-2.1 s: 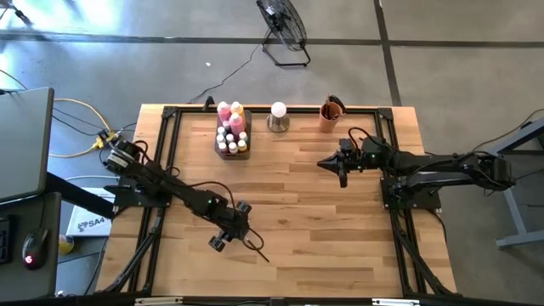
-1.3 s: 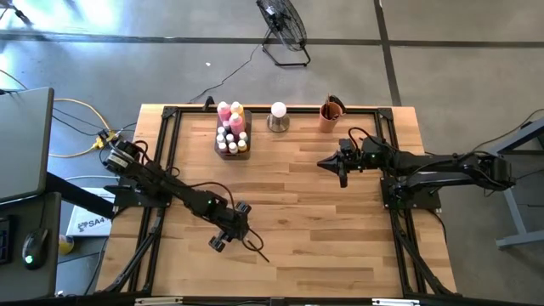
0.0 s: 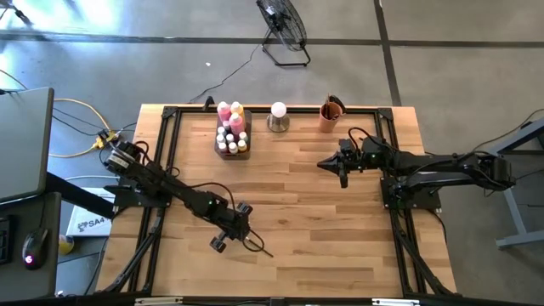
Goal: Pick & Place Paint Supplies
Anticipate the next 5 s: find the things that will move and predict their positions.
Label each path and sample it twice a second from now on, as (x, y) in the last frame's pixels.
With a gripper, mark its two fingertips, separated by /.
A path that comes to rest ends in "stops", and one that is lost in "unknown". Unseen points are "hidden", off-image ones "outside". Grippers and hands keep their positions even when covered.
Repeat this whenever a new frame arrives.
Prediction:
thin paintbrush: (258, 247) (270, 226) (282, 205) (291, 188) stops
robot's left gripper: (243, 234)/(243, 235) (253, 217)/(253, 217) (264, 198)/(264, 198) (272, 188)/(272, 188) stops
robot's right gripper: (317, 164)/(317, 164) (322, 167)/(322, 167) (330, 176)/(330, 176) (326, 180)/(326, 180) (309, 194)/(309, 194) (302, 194)/(302, 194) (291, 201)/(291, 200) (287, 199)/(288, 191) (280, 196)/(281, 189) (279, 192)/(280, 185) (280, 186)/(281, 180)

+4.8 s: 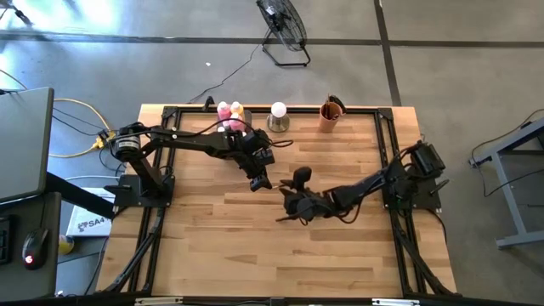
thin paintbrush: (291, 184) (291, 185) (291, 186) (291, 185) (294, 182) (297, 178) (321, 155) (332, 126) (333, 100) (322, 95) (310, 111)
robot's left gripper: (271, 188)/(271, 188) (271, 188)/(271, 188) (271, 188)/(271, 188) (272, 186)/(272, 190) (272, 185)/(271, 189) (271, 165)/(270, 171) (257, 175)/(256, 180) (259, 185)/(257, 191) (260, 194)/(257, 200) (260, 192)/(258, 198) (262, 162)/(263, 169)
robot's right gripper: (280, 189)/(281, 182) (280, 186)/(280, 184) (280, 187)/(280, 186) (280, 186)/(280, 186) (280, 186)/(280, 186) (288, 178)/(288, 177) (313, 148)/(314, 147) (329, 125)/(330, 124) (332, 100)/(333, 100) (323, 92)/(323, 91) (307, 108)/(307, 108)

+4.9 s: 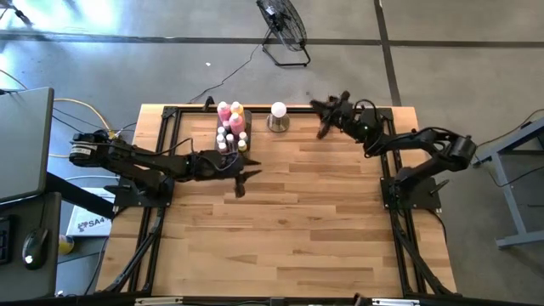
thin paintbrush: (313, 104) (297, 140) (294, 151) (295, 156) (295, 156) (295, 157) (296, 158) (296, 159) (298, 151) (309, 130) (323, 107)
robot's left gripper: (262, 166)/(263, 172) (263, 150)/(265, 157) (287, 151)/(288, 163) (296, 148)/(298, 162) (298, 149)/(300, 163) (298, 154)/(299, 159) (299, 156)/(299, 157) (299, 157)/(299, 158) (298, 152)/(298, 152) (312, 124)/(312, 125) (323, 100)/(323, 100)
robot's right gripper: (312, 100)/(312, 99) (296, 138)/(296, 137) (294, 151)/(294, 150) (295, 156)/(295, 155) (294, 156)/(294, 156) (294, 155)/(294, 155) (294, 155)/(294, 155) (294, 158)/(294, 151) (309, 159)/(310, 148) (324, 170)/(324, 169) (325, 188)/(325, 187)

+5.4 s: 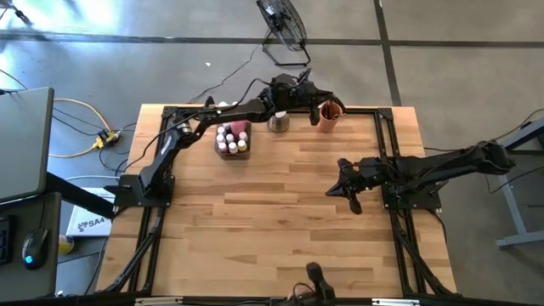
robot's left gripper: (332, 93)/(332, 93) (327, 98)/(327, 98) (325, 96)/(327, 99) (321, 90)/(324, 96) (319, 96)/(322, 103) (321, 107)/(322, 116) (306, 116)/(307, 120) (258, 128)/(258, 132) (219, 139)/(220, 142) (202, 147)/(203, 150) (208, 153)/(208, 156)
robot's right gripper: (326, 194)/(326, 194) (327, 198)/(327, 198) (328, 198)/(328, 198) (327, 197)/(327, 197) (332, 188)/(332, 188) (341, 174)/(341, 174) (354, 168)/(354, 168) (360, 160)/(360, 160) (362, 157)/(362, 157) (364, 153)/(364, 153) (353, 157)/(353, 157)

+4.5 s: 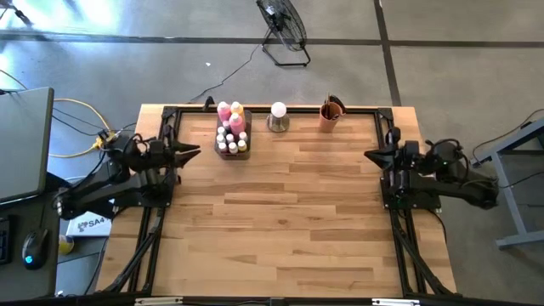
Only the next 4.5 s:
robot's left gripper: (202, 147)/(203, 150) (208, 153)/(208, 156) (212, 158)/(213, 161) stops
robot's right gripper: (364, 153)/(364, 153) (353, 157)/(353, 157) (344, 163)/(344, 163) (343, 158)/(343, 158) stops

